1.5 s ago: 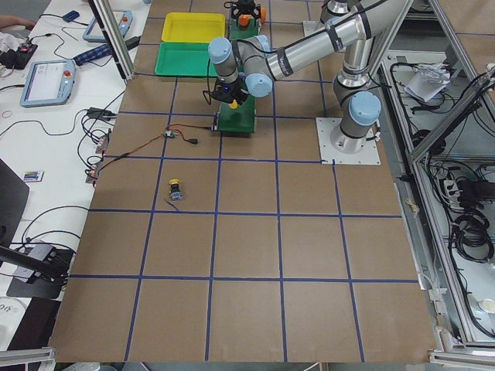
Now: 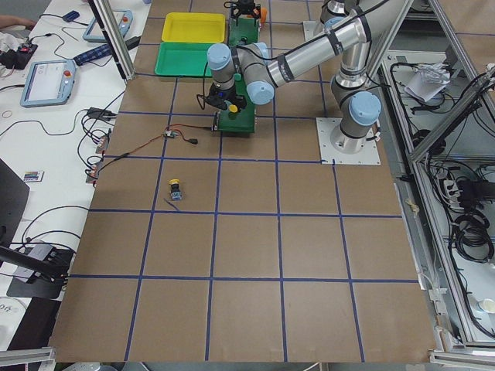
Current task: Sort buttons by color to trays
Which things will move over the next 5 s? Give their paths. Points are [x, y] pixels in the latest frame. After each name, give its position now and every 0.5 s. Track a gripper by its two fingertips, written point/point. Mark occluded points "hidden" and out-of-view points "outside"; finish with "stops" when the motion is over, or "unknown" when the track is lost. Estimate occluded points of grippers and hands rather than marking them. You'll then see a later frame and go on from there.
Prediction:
green push button: [243, 42] [243, 40] [242, 38] [242, 37] [242, 35] [242, 33] [242, 32] [237, 34] [226, 42] [214, 49] [207, 53]
green push button: hidden hidden hidden [241, 66] [241, 64] [241, 62] [241, 60] [241, 59] [241, 56] [241, 54] [242, 51]
yellow push button: [235, 105] [236, 102] [236, 99] [237, 96] [237, 94] [237, 91] [237, 89] [238, 87] [238, 84] [238, 81] [238, 78]
orange cylinder: [245, 16] [246, 15] [247, 15] [249, 14] [251, 13] stops
robot's left gripper: [239, 113]/[221, 105] [232, 131]/[217, 120] [215, 166]/[207, 148] [185, 191]/[190, 171] [173, 200]/[186, 183] stops
robot's right gripper: [255, 28]/[239, 28] [255, 28]/[239, 28] [255, 29]/[239, 28] [254, 30]/[238, 30] [252, 33]/[236, 32] [251, 34]/[238, 34] [247, 35]/[240, 34] [236, 34]/[229, 34] [219, 43]/[212, 43] [213, 46]/[206, 45] [217, 45]/[203, 43]

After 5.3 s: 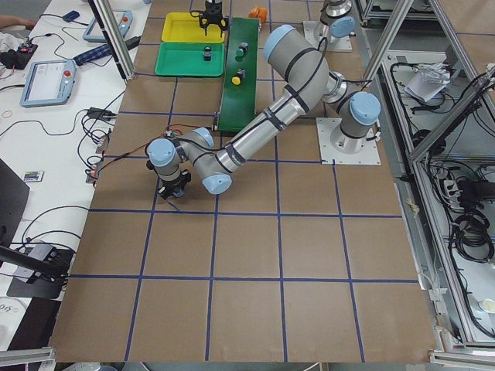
green push button: [242, 49] [242, 48] [242, 46] [243, 43] [243, 41] [243, 39] [244, 36] [230, 37] [216, 38] [206, 42] [198, 48]
yellow push button: [176, 188] [180, 173] [190, 157] [203, 141] [211, 129] [218, 117] [225, 105] [229, 106] [232, 108] [235, 107] [236, 105]
robot's left gripper: [174, 195]/[183, 189] [180, 182]/[181, 182] [196, 162]/[197, 161] [213, 139]/[213, 139] [219, 128]/[220, 128] [224, 120]/[224, 120] [227, 116]/[227, 115] [230, 115]/[230, 115] [234, 118]/[234, 118] [230, 114]/[241, 112] [226, 105]/[245, 100]
robot's right gripper: [222, 39]/[208, 38] [237, 29]/[224, 29] [249, 32]/[236, 32] [251, 34]/[237, 34] [251, 34]/[237, 34] [251, 35]/[238, 35] [252, 37]/[242, 37] [249, 37]/[241, 37] [227, 37]/[220, 36] [212, 43]/[204, 42] [213, 44]/[203, 43]

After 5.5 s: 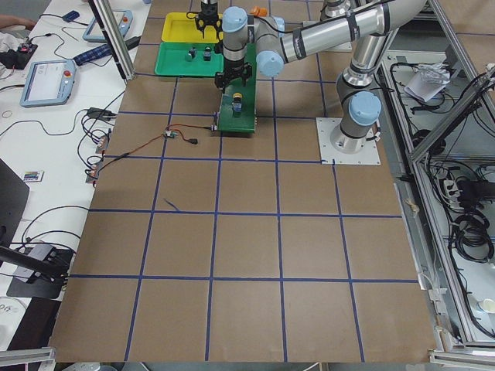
yellow push button: hidden hidden [241, 46] [241, 45] [241, 43] [241, 40] hidden hidden hidden hidden [216, 19]
yellow push button: [237, 103] [237, 100] [237, 97] [238, 94] [238, 91] [238, 88] [239, 85] [239, 83] [239, 80] [239, 78] [240, 76]
robot's left gripper: [223, 90]/[241, 82] [223, 76]/[236, 62] [240, 73]/[242, 58] [244, 75]/[245, 60] [244, 73]/[245, 58] [243, 72]/[244, 58] stops
robot's right gripper: [219, 38]/[207, 38] [237, 24]/[222, 25] [249, 27]/[233, 28] [255, 32]/[239, 32] [257, 36]/[241, 35] [256, 36]/[240, 35] [256, 36]/[240, 35] [254, 36]/[240, 35] [241, 34]/[235, 33] [220, 28]/[215, 26] [213, 20]/[208, 19]

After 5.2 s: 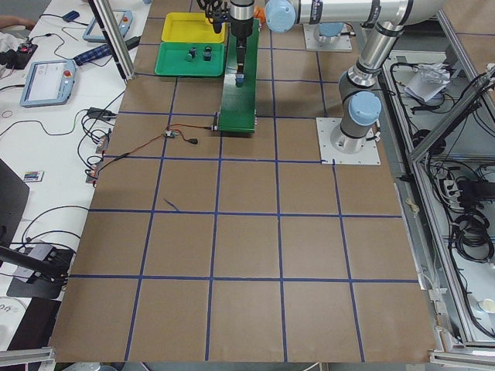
yellow push button: [240, 75] [240, 72] [240, 69] [240, 66] [241, 63] [241, 61] [241, 59] [241, 58] hidden hidden hidden
robot's right gripper: [215, 19]/[208, 19] [222, 18]/[208, 17] [237, 19]/[222, 18] [249, 29]/[234, 28] [252, 34]/[237, 34] stops

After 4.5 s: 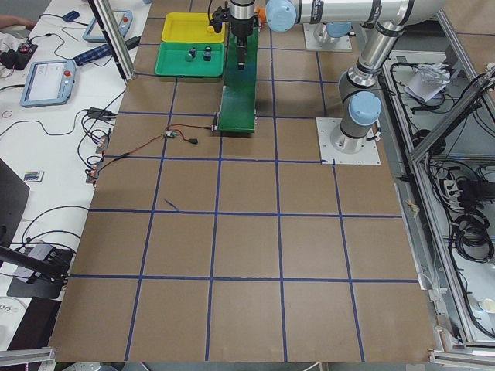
yellow push button: hidden hidden hidden hidden hidden hidden hidden [243, 37] [243, 34] [237, 32] [226, 29]
robot's left gripper: [241, 70]/[242, 55] [241, 70]/[242, 55] [241, 69]/[242, 55] [241, 69]/[242, 55] [240, 69]/[241, 54] [245, 63]/[246, 48] [250, 59]/[249, 44] [251, 61]/[250, 46] [252, 60]/[251, 44] [253, 57]/[252, 41] [256, 65]/[256, 50]
robot's right gripper: [252, 36]/[237, 35] [252, 35]/[237, 35] [252, 35]/[237, 35] [252, 36]/[237, 35] [252, 35]/[237, 35] [252, 35]/[237, 35] [252, 36]/[237, 35] [252, 36]/[237, 35] [251, 36]/[237, 35] [246, 37]/[239, 37] [241, 35]/[236, 35]

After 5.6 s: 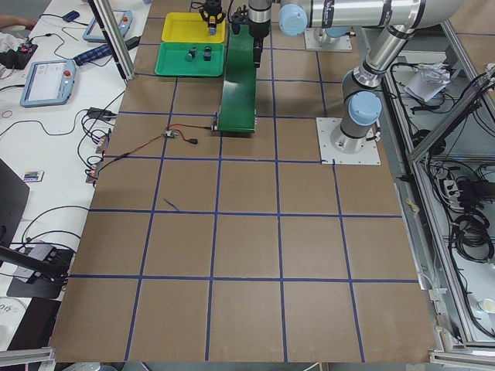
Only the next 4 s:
yellow push button: [212, 26] [210, 30] [209, 33] stops
robot's left gripper: [257, 68]/[259, 53] [256, 68]/[258, 52] [255, 66]/[257, 51] [253, 65]/[255, 50] [247, 73]/[249, 59] [246, 75]/[248, 61] stops
robot's right gripper: [213, 31]/[207, 30] [211, 29]/[202, 28] [218, 21]/[201, 18] [230, 1]/outside outside outside outside stops

